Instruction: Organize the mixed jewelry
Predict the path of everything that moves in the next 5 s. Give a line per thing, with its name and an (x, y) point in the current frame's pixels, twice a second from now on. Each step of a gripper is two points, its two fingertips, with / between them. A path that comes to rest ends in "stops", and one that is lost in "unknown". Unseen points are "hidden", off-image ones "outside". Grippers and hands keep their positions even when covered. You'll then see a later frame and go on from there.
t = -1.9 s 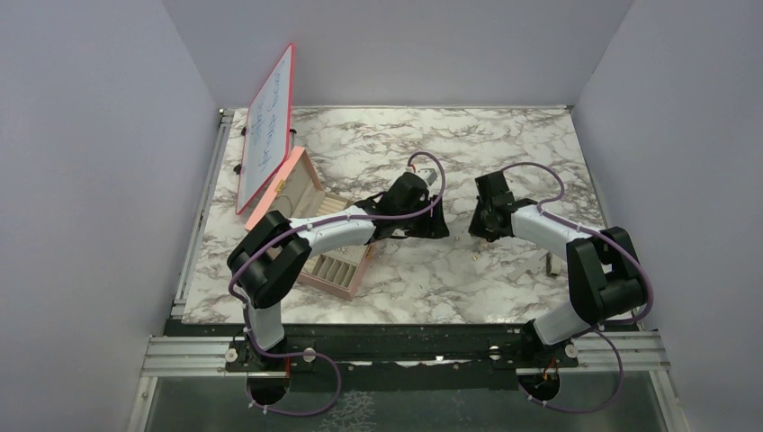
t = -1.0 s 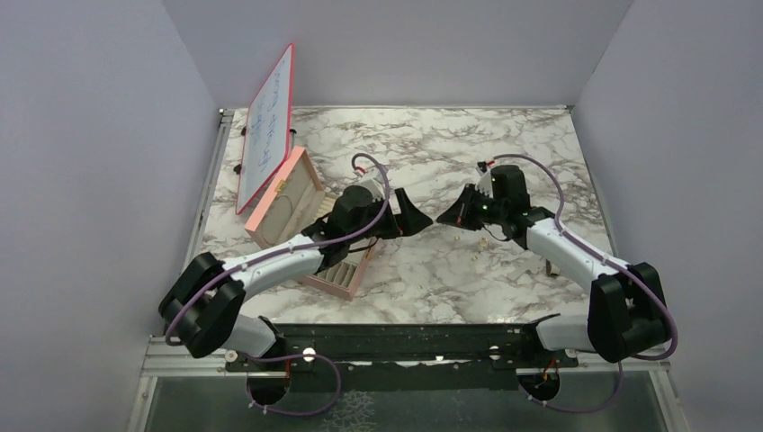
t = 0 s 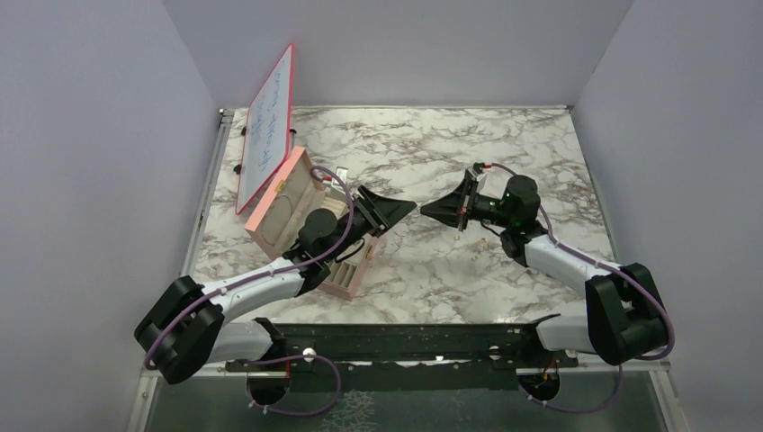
robot's left gripper: (410, 207)/(415, 202) (417, 207)/(421, 203) (422, 206)/(423, 205) (418, 206)/(418, 206) (402, 213)/(402, 213) (376, 218)/(376, 218) (348, 229)/(348, 229) (340, 230)/(340, 230) stops
robot's right gripper: (422, 209)/(422, 209) (423, 206)/(423, 206) (422, 208)/(422, 208) (423, 208)/(422, 213) (423, 210)/(424, 219) (424, 236)/(431, 243) (410, 263)/(417, 267) (398, 263)/(405, 266) stops

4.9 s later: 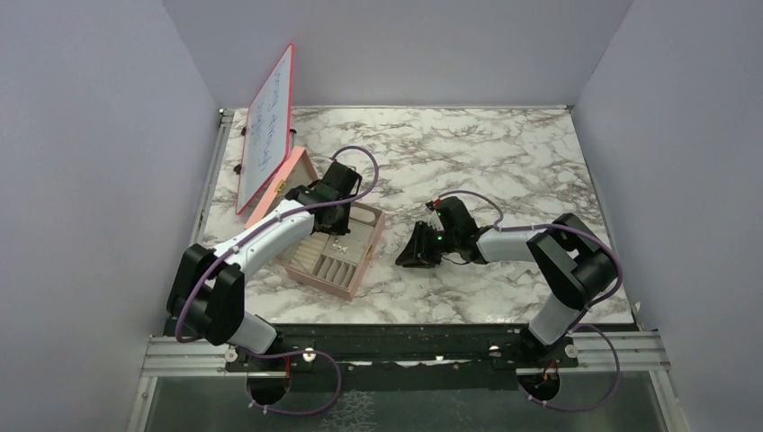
robot's left gripper: (337, 229)/(341, 230) (337, 229)/(343, 229) (340, 228)/(346, 229) (340, 230)/(347, 231) (337, 228)/(351, 231) (343, 229)/(351, 231) (345, 230)/(359, 232) (355, 213)/(382, 217) (364, 219)/(390, 222) stops
robot's right gripper: (397, 261)/(403, 264) (398, 261)/(403, 263) (399, 261)/(405, 263) (399, 261)/(405, 264) (400, 261)/(405, 263) (400, 261)/(405, 263) (404, 254)/(409, 256) (446, 222)/(455, 224) (456, 233)/(461, 234) stops

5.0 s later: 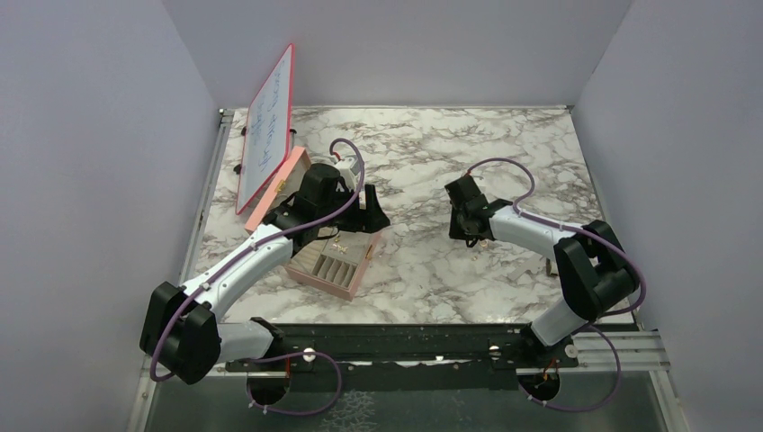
small gold earring: hidden hidden hidden (424, 204) (421, 207) (421, 208) (422, 208) (423, 208) (422, 206) hidden (345, 245)
robot's left gripper: (368, 219)/(389, 221) (368, 217)/(390, 218) (381, 194)/(404, 196) (409, 193)/(427, 201) (414, 200)/(425, 211) (420, 209)/(426, 217) (419, 206)/(428, 217) (424, 209)/(427, 212) (424, 206)/(424, 206) (396, 216)/(396, 216) (354, 240)/(354, 240)
robot's right gripper: (456, 234)/(457, 234) (450, 232)/(450, 232) (427, 216)/(427, 216) (424, 204)/(424, 204) (425, 207)/(425, 207) (424, 206)/(424, 206) (424, 206)/(424, 206) (425, 206)/(425, 206) (425, 203)/(424, 210) (434, 208)/(433, 221) (435, 238)/(439, 247)

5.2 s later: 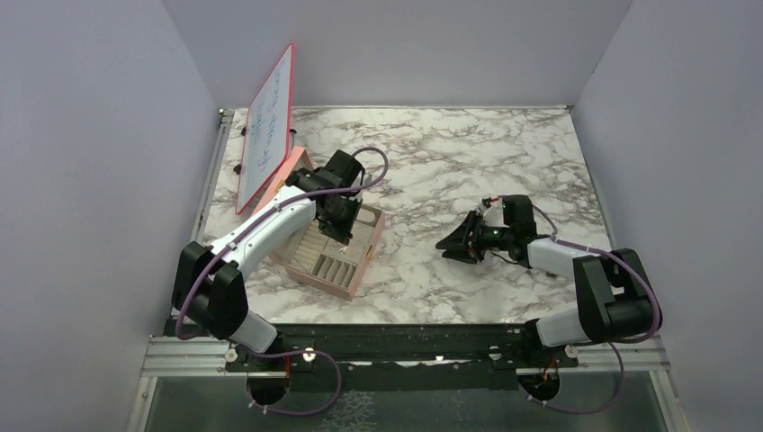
robot's left gripper: (348, 242)/(348, 242) (347, 242)/(347, 242) (346, 241)/(346, 241) (346, 242)/(346, 242) (347, 243)/(347, 243) (345, 242)/(349, 244) (347, 245)/(351, 246) (344, 241)/(354, 244) (354, 214)/(376, 220) (368, 196)/(391, 205) (370, 198)/(393, 207)
robot's right gripper: (438, 245)/(442, 252) (438, 248)/(443, 256) (439, 250)/(443, 256) (439, 250)/(443, 257) (439, 250)/(443, 257) (439, 250)/(443, 256) (439, 250)/(443, 256) (439, 249)/(443, 255) (446, 231)/(452, 236) (472, 242)/(483, 246) (468, 256)/(475, 257)

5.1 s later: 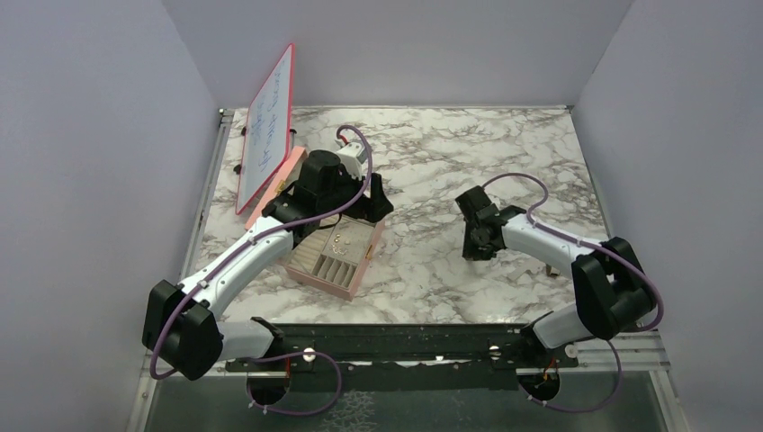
small gold earring: hidden hidden hidden hidden hidden (423, 238) (411, 225) (399, 211) stops
robot's left gripper: (370, 198)/(393, 207) (369, 200)/(393, 208) (370, 201)/(393, 209) (370, 202)/(393, 210) (370, 202)/(393, 210) (372, 217)/(393, 217) (387, 225)/(403, 214) (389, 221)/(394, 204) (396, 212)/(398, 198) (403, 210)/(403, 201) (404, 205)/(404, 204)
robot's right gripper: (469, 256)/(474, 257) (472, 253)/(472, 253) (472, 254)/(475, 254) (473, 255)/(474, 255) (462, 253)/(462, 253) (419, 233)/(419, 233) (404, 227)/(404, 227) (403, 210)/(403, 210) stops

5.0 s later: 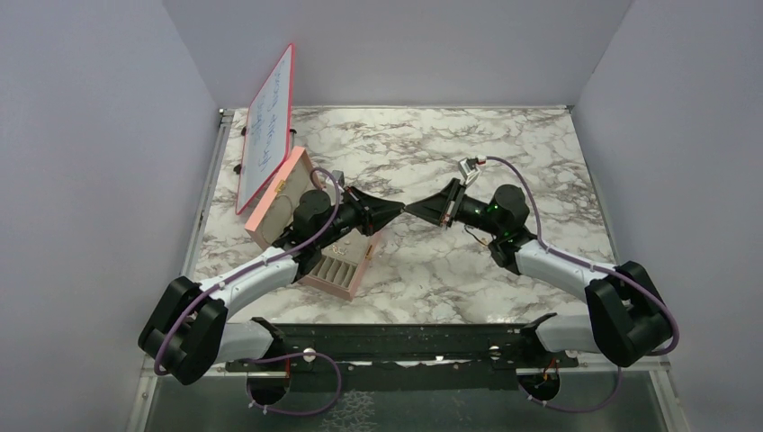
small gold earring: (403, 209) (404, 201) (387, 190) hidden hidden hidden hidden hidden (351, 232) stops
robot's left gripper: (404, 205)/(404, 204) (406, 199)/(406, 199) (384, 189)/(384, 189) (356, 216)/(356, 216) (351, 227)/(351, 227) (352, 231)/(352, 231) (349, 237)/(349, 237) (351, 233)/(351, 233) stops
robot's right gripper: (406, 208)/(406, 208) (414, 208)/(414, 212) (423, 212)/(429, 218) (420, 237)/(428, 242) (416, 259)/(423, 263) stops

